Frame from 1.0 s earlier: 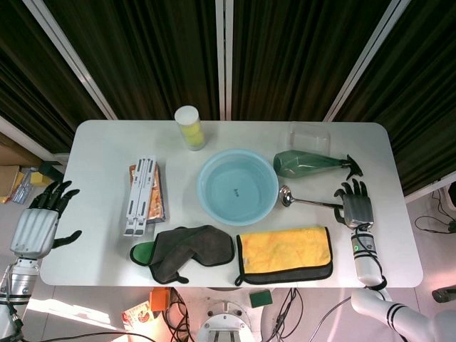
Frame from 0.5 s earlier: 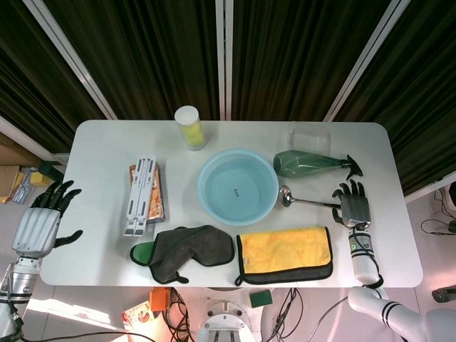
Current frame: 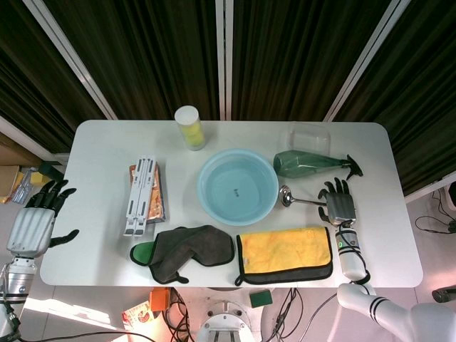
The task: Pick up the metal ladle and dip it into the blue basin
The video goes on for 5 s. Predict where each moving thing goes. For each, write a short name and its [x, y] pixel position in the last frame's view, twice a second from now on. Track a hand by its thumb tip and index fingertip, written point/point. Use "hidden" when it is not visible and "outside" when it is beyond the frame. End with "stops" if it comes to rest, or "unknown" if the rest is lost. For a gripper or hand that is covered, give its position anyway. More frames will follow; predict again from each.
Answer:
metal ladle: [316, 202] [316, 202] [317, 202] [317, 202] [320, 201] [323, 201] [321, 198] [314, 193] [288, 180] [263, 178] [255, 183]
right robot hand: [321, 207]/[318, 197] [321, 207]/[320, 199] [322, 206]/[321, 201] [322, 206]/[322, 201] [325, 205]/[325, 201] [327, 205]/[327, 200] [326, 203]/[327, 199] [322, 198]/[323, 195] [298, 185]/[299, 181] [272, 180]/[271, 175] [264, 184]/[262, 178]

